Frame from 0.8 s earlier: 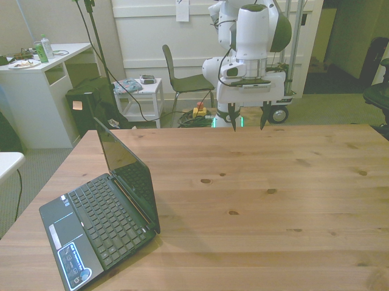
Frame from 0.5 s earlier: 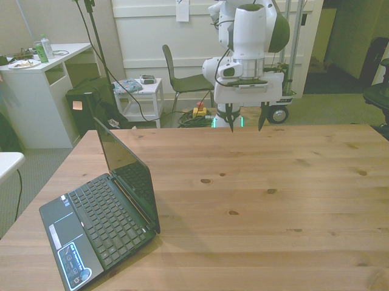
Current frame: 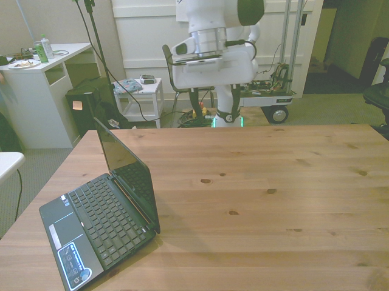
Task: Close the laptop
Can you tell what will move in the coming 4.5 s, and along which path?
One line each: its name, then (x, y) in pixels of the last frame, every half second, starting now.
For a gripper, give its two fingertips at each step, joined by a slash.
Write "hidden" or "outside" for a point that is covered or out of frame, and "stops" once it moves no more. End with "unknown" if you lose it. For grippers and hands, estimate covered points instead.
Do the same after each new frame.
black laptop: (102, 210) (102, 210) (102, 210) (102, 210) (102, 210) (99, 214) (96, 218) (94, 222) (93, 226) (93, 229)
gripper: (203, 123)/(232, 121) (155, 130)/(178, 133) (118, 126)/(133, 132) (114, 130)/(129, 136) (114, 133)/(124, 138) (115, 136)/(117, 137) (97, 144)/(97, 144) (76, 168)/(76, 168) (73, 197)/(73, 197) (77, 199)/(77, 199)

